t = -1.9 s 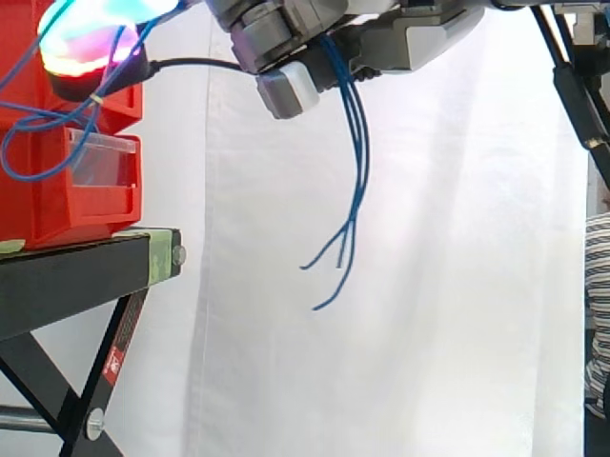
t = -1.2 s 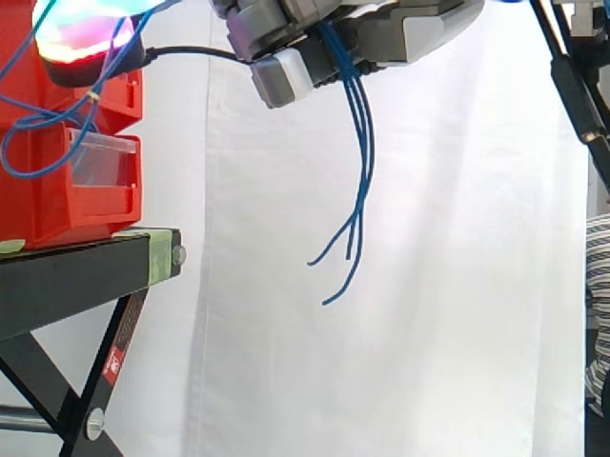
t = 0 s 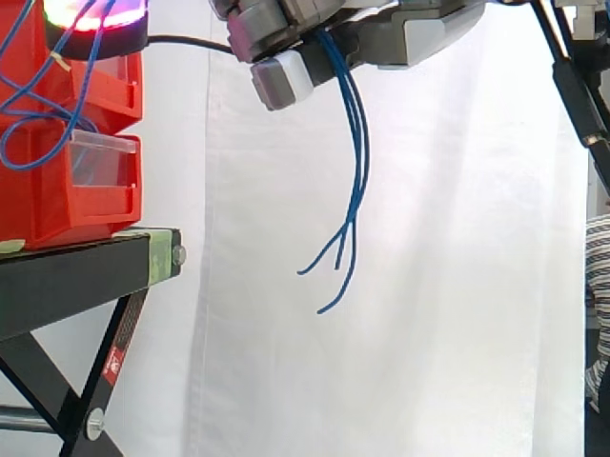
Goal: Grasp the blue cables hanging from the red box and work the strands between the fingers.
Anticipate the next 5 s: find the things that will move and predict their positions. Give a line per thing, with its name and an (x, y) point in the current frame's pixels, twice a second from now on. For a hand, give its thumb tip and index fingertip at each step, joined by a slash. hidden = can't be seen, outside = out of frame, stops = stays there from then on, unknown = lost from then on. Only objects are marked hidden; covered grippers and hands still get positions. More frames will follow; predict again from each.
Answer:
bundle of blue cables: (189, 94) (187, 96) (185, 97) (219, 111) (236, 104) (228, 97) (210, 77) (204, 59) (196, 53) (197, 90) (213, 158)
robot hand: (93, 0)/(95, 0) (96, 0)/(100, 0) (97, 0)/(101, 0) (139, 0)/(145, 15) (169, 0)/(179, 9) (169, 0)/(179, 0) outside outside outside outside (163, 16)/(172, 20)

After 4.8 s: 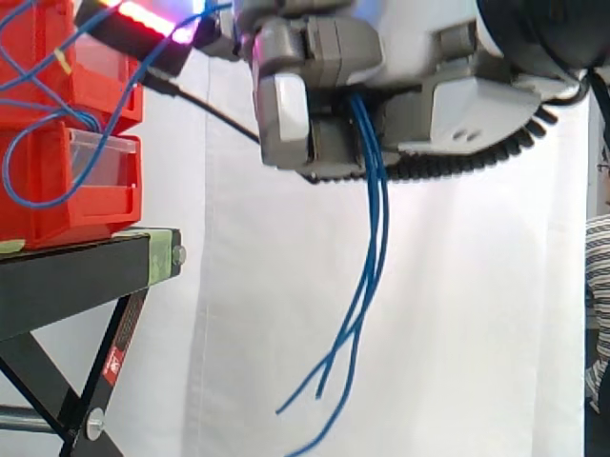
bundle of blue cables: (208, 151) (220, 168) (233, 184) (250, 202) (251, 197) (251, 180) (256, 161) (248, 84) (223, 36) (210, 43) (212, 71)
robot hand: (162, 0)/(170, 0) (165, 40)/(175, 50) (168, 81)/(181, 100) (178, 117)/(192, 137) (187, 111)/(204, 131) (195, 95)/(213, 114) (202, 84)/(221, 101) (205, 0)/(223, 10) outside outside outside

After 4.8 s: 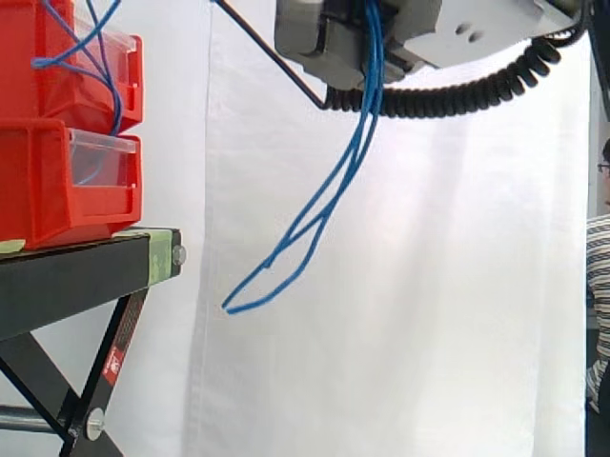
bundle of blue cables: (217, 73) (205, 67) (224, 86) (249, 108) (287, 136) (328, 165) (311, 144) (253, 108) (225, 101) (198, 94) (177, 97)
robot hand: outside outside outside (194, 0)/(206, 0) (219, 40)/(235, 46) (250, 89)/(271, 103) (244, 47)/(267, 62) (245, 0)/(254, 0) outside outside outside

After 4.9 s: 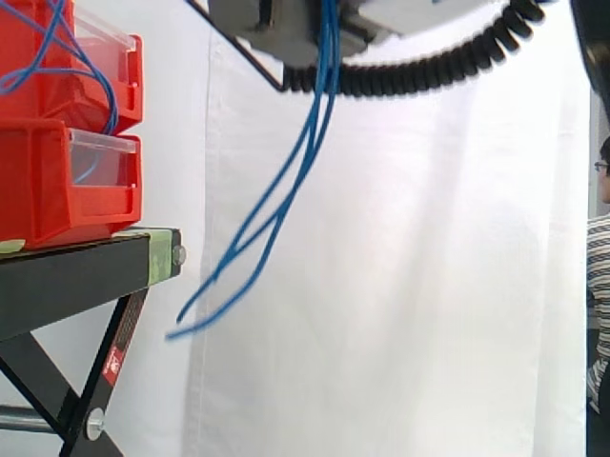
bundle of blue cables: (176, 89) (181, 128) (218, 168) (259, 176) (287, 184) (294, 188) stops
robot hand: outside outside (194, 0)/(202, 0) (215, 34)/(228, 49) (229, 58)/(245, 81) (234, 68)/(251, 90) stops

